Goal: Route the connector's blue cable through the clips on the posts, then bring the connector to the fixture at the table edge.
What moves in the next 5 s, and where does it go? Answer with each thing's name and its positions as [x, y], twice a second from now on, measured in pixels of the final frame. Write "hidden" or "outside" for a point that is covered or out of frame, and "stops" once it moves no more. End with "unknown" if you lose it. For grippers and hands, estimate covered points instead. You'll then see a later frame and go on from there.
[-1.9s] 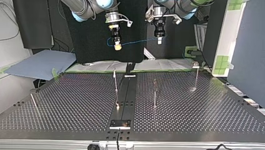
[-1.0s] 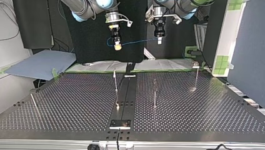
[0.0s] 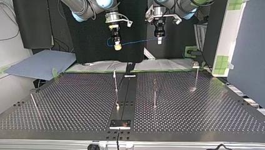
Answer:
blue cable with connector: [135, 42] [135, 42] [135, 42] [135, 42] [135, 41] [135, 40] [135, 39] [137, 39] [137, 39] [136, 48] [135, 57]
robot's left gripper: [160, 43] [160, 43] [160, 43] [160, 43] [160, 43] [160, 43] [160, 43] [162, 46] [164, 43] [164, 47] [167, 56]
robot's right gripper: [118, 48] [118, 48] [118, 48] [118, 48] [118, 48] [118, 47] [119, 42] [119, 42] [119, 42] [113, 51] [113, 63]

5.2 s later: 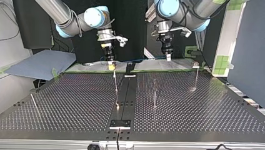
blue cable with connector: [135, 60] [135, 66] [135, 72] [135, 77] [135, 78] [134, 80] [133, 84] stops
robot's left gripper: [169, 61] [170, 71] [172, 80] [172, 83] [172, 87] [171, 91] [173, 94] [172, 94] [170, 93] [169, 86] [165, 81]
robot's right gripper: [112, 67] [107, 75] [108, 78] [108, 79] [106, 82] [103, 84] [101, 85] stops

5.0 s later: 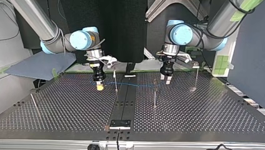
robot's left gripper: [165, 81] [160, 76] [158, 74] [158, 74] [155, 73] [146, 74] [136, 77] [133, 81] [143, 85] [141, 88] [142, 90]

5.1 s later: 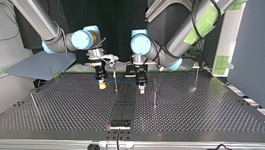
blue cable with connector: [133, 84] [134, 85] [134, 83] [135, 78] [136, 73] [136, 68] [135, 66] [134, 65] [133, 66] [132, 68] [131, 70]
robot's left gripper: [142, 90] [144, 91] [145, 90] [140, 83] [138, 75] [135, 70] [134, 67] [132, 66] [131, 67] [128, 69] [128, 70]
robot's right gripper: [104, 85] [104, 85] [104, 84] [103, 77] [102, 72] [101, 67] [99, 64] [97, 65] [94, 66] [90, 68] [86, 69]

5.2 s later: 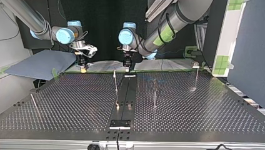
blue cable with connector: [131, 71] [130, 75] [130, 78] stops
robot's left gripper: [127, 71] [128, 74] [128, 79] [127, 79] [125, 76] [122, 74] [119, 70] [116, 66] stops

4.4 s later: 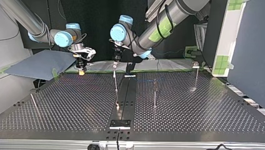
blue cable with connector: [129, 77] [129, 77] [129, 77] [129, 77] [129, 77] [129, 77] [129, 77] [128, 77] [124, 75] [117, 73] [109, 72]
robot's left gripper: [116, 65] [115, 64] [114, 62] [117, 63] [125, 69] [125, 67] [130, 62] [133, 54] [136, 48] [142, 40] [148, 31]
robot's right gripper: [83, 72] [82, 72] [82, 72] [82, 72] [82, 72] [82, 72] [82, 72] [81, 72] [74, 76] [57, 82] [31, 79]

